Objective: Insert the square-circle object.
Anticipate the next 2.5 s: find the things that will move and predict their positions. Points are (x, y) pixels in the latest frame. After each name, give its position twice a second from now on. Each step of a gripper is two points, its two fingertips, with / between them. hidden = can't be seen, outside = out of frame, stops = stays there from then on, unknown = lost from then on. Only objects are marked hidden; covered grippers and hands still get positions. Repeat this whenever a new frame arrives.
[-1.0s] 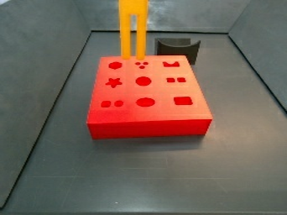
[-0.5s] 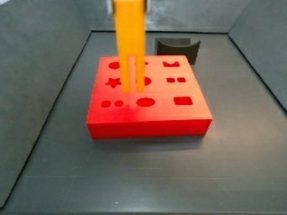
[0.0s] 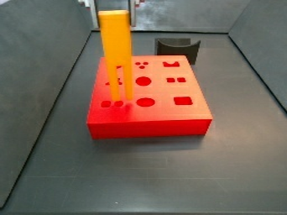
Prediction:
orange two-pronged peg: (118, 53) (113, 58) (109, 63) (108, 73) (107, 83) (106, 90)
robot gripper: (97, 29)/(133, 26) (93, 34)/(127, 33) (88, 40)/(122, 39) (89, 50)/(121, 50) (90, 60)/(120, 61) (90, 69)/(119, 70)

